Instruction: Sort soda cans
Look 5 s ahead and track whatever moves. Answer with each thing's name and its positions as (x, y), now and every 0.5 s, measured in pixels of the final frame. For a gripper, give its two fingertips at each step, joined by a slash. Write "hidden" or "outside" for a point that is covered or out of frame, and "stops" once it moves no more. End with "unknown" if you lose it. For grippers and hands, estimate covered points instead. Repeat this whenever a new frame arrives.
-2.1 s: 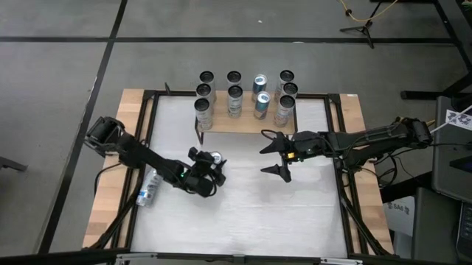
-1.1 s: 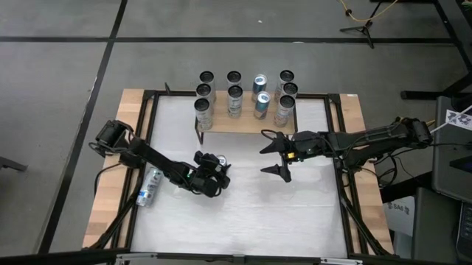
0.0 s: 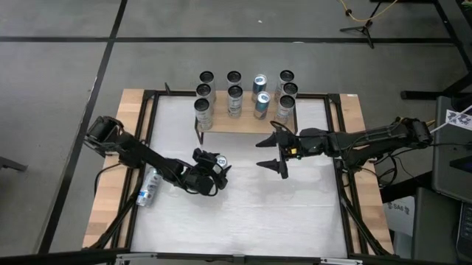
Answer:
blue and silver soda can: (221, 166) (221, 166) (221, 166) (221, 166) (221, 166) (221, 166) (222, 172) (230, 195) (232, 203) stops
robot's left gripper: (221, 154)/(231, 166) (219, 149)/(229, 162) (207, 151)/(214, 169) (205, 158)/(210, 177) stops
robot's right gripper: (256, 163)/(256, 146) (245, 168)/(245, 150) (229, 171)/(230, 153) (220, 169)/(222, 151) (219, 169)/(221, 153) (219, 171)/(221, 156) (220, 176)/(220, 166) (233, 202)/(226, 193) (234, 208)/(226, 198) stops

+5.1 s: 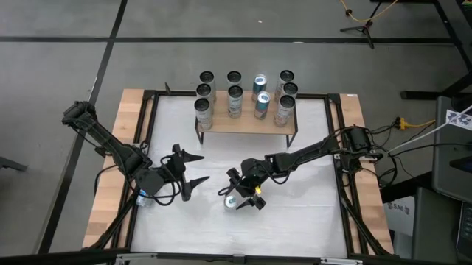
robot's left gripper: (205, 158)/(210, 176) (207, 163)/(212, 181) (213, 181)/(217, 198) (215, 180)/(222, 195) (215, 187)/(220, 202) stops
robot's right gripper: (236, 208)/(226, 196) (235, 207)/(224, 192) (235, 207)/(225, 192) (233, 203)/(225, 187) (233, 201)/(226, 185) (233, 196)/(227, 180) (239, 196)/(233, 180) (237, 205)/(231, 187) (231, 204)/(229, 184) (230, 207)/(229, 187) (225, 210)/(225, 190)

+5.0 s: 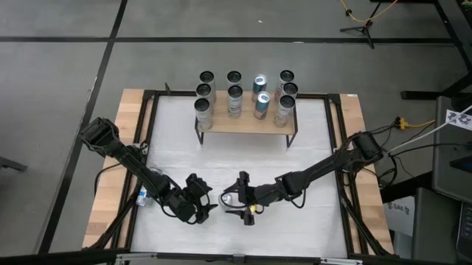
blue and silver soda can: (226, 201) (226, 202) (226, 202) (228, 199) (237, 183) (250, 158) (251, 136) (253, 124) (252, 123) (251, 122) (247, 122)
robot's right gripper: (225, 210)/(225, 190) (225, 210)/(225, 191) (224, 208)/(224, 190) (223, 205)/(223, 192) (230, 200)/(230, 187) (247, 162)/(248, 149) (249, 138)/(250, 126) (250, 123)/(253, 112) (251, 123)/(254, 112) (249, 121)/(253, 110) (243, 122)/(247, 111)

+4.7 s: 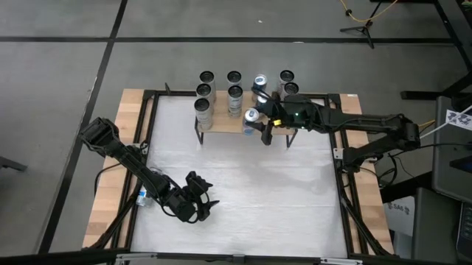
robot's right gripper: (247, 122)/(250, 111) (244, 119)/(248, 109) (241, 120)/(245, 110) (241, 119)/(246, 108) (241, 121)/(247, 108) (240, 120)/(246, 107) (239, 114)/(245, 100) (245, 110)/(250, 95) (236, 117)/(240, 103) (236, 119)/(240, 105) (240, 118)/(245, 105)

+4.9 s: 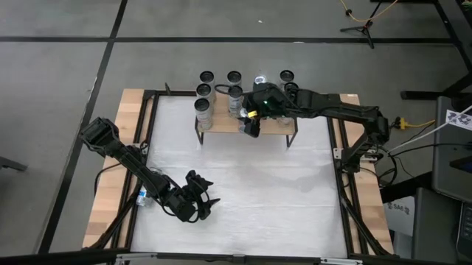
blue and silver soda can: (245, 120) (245, 120) (244, 120) (244, 121) (251, 120) (255, 120) (259, 119) stops
robot's right gripper: (238, 118)/(243, 104) (242, 120)/(247, 106) (242, 122)/(246, 108) (241, 121)/(245, 109) (250, 119)/(254, 108) (254, 120)/(257, 109) (258, 119)/(262, 107) (259, 115)/(262, 103) stops

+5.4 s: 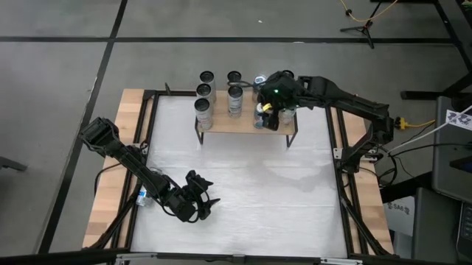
robot's right gripper: (259, 114)/(263, 99) (257, 113)/(261, 97) (260, 117)/(260, 100) (259, 124)/(257, 108) (258, 124)/(259, 107) (261, 120)/(259, 103) (261, 117)/(259, 100) (261, 119)/(258, 104) stops

